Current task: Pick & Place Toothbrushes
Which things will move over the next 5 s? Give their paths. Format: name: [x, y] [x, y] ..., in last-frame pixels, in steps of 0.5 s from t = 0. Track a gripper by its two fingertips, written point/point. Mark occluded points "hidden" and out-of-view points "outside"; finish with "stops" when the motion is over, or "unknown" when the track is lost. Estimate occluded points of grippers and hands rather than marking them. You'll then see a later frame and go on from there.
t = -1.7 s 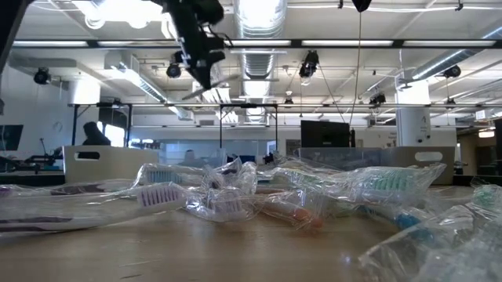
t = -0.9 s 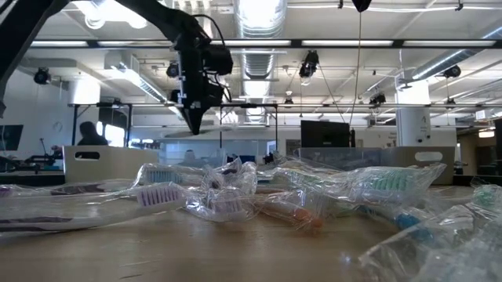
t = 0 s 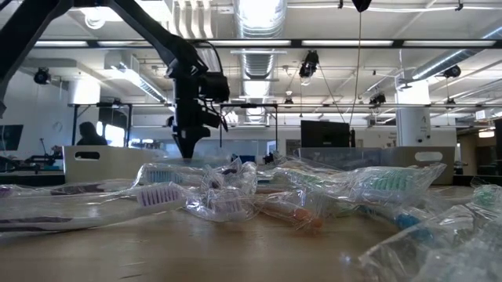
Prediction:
wrapped white toothbrush with dark grip: [189, 160] [186, 169] [184, 174] [184, 177] hidden hidden hidden hidden hidden hidden hidden
robot's left gripper: [187, 162]/[187, 163] [181, 176]/[182, 177] [176, 177]/[177, 177] [170, 167]/[174, 171] [182, 124]/[189, 123] [193, 83]/[200, 78] [194, 66]/[198, 59] [185, 82]/[185, 77] [168, 103]/[164, 98] [177, 129]/[175, 119] [190, 141]/[193, 131]

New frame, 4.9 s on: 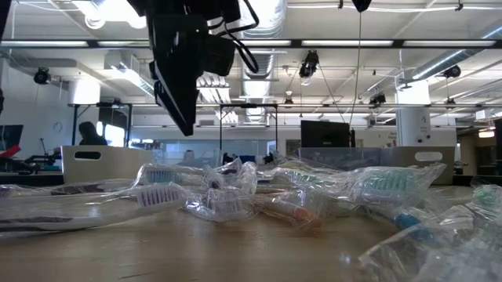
wrapped teal and white toothbrush: [210, 180] [210, 180] [210, 180] [210, 180] [210, 180] [211, 179] [203, 166] [181, 136] [166, 127] [246, 104] [261, 90]
robot's left gripper: [188, 135]/[190, 124] [230, 128]/[232, 117] [205, 142]/[214, 134] [204, 154]/[218, 144] [202, 179]/[217, 173] [208, 179]/[215, 176] [206, 173]/[207, 173] [189, 137]/[189, 137] [160, 119]/[160, 119] [241, 97]/[241, 97] [255, 84]/[255, 84]

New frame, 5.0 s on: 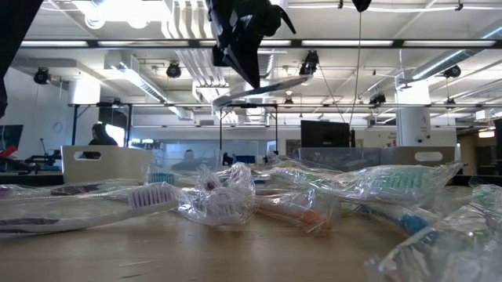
wrapped teal and white toothbrush: [261, 90] [268, 61] [275, 32] [282, 2] [296, 1] [300, 1] hidden hidden hidden hidden hidden
robot's left gripper: [255, 84]/[255, 84] [268, 40]/[268, 40] outside outside outside outside outside outside outside outside outside
robot's right gripper: outside outside outside outside outside [295, 1]/outside [296, 5]/[295, 3] [297, 3]/[297, 2] outside outside outside

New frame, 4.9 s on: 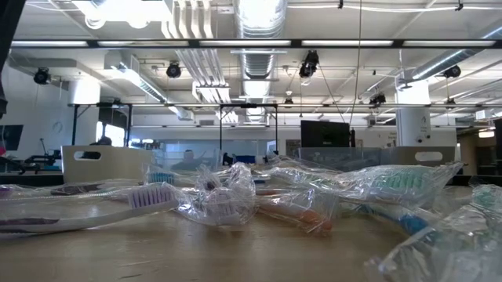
wrapped teal and white toothbrush: hidden hidden hidden hidden hidden hidden [155, 52] [123, 85] [115, 114] [115, 127] [115, 141]
robot's left gripper: outside outside outside outside outside [249, 7]/[250, 6] [150, 54]/[151, 54] [123, 88]/[124, 88] [118, 124]/[119, 125] [113, 141]/[113, 141] [117, 150]/[118, 151]
robot's right gripper: outside outside outside outside outside outside outside/[366, 8] outside/[367, 9] outside/[367, 10] [363, 3]/[368, 12] [366, 6]/[370, 14]

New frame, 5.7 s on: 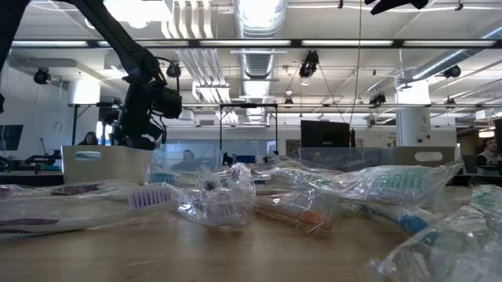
clear plastic bin: [186, 164] [189, 164] [195, 164] [195, 164] [195, 164] [195, 164] [196, 164] [196, 164] [194, 164] [189, 164] [189, 164]
robot's left gripper: [115, 164]/[116, 164] [117, 167]/[118, 168] [109, 159]/[114, 164] [134, 145]/[141, 147] [118, 127]/[123, 129] [116, 145]/[120, 146] [123, 156]/[128, 157] [158, 129]/[164, 129] [164, 154]/[170, 154] [157, 156]/[163, 157] [137, 114]/[140, 113]

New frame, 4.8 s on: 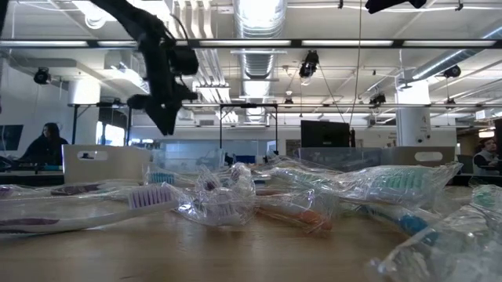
robot's left gripper: [165, 134]/[170, 133] [88, 105]/[88, 106] [54, 142]/[50, 144] [64, 151]/[62, 155] [51, 138]/[50, 140] [126, 99]/[128, 94] [208, 6]/outside outside [157, 5]/outside [135, 35]/[129, 29] [88, 14]/[80, 8]
robot's right gripper: [366, 9]/[369, 14] [366, 10]/[368, 14] [365, 9]/[369, 14] [365, 9]/[369, 15] [365, 9]/[369, 14] [365, 9]/[369, 14] [361, 2]/[365, 10] outside outside outside outside

